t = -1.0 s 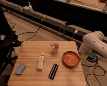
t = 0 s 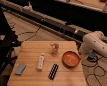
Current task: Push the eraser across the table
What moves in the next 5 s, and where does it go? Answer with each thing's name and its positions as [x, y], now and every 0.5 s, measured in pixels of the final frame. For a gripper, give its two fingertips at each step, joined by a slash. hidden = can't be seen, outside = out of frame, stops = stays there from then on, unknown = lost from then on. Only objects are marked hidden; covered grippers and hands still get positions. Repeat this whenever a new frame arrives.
black eraser with white stripes: [54, 72] [54, 72] [54, 72] [54, 72] [54, 72] [54, 72] [54, 72] [54, 72] [53, 71] [51, 70] [48, 68]
robot's right gripper: [83, 61]/[80, 51] [82, 61]/[80, 51] [82, 57]/[81, 54] [81, 53]/[81, 52] [75, 59]/[75, 58] [71, 68]/[71, 67] [72, 68]/[72, 68] [68, 69]/[67, 69] [61, 74]/[61, 73] [56, 75]/[56, 75] [52, 71]/[51, 71]

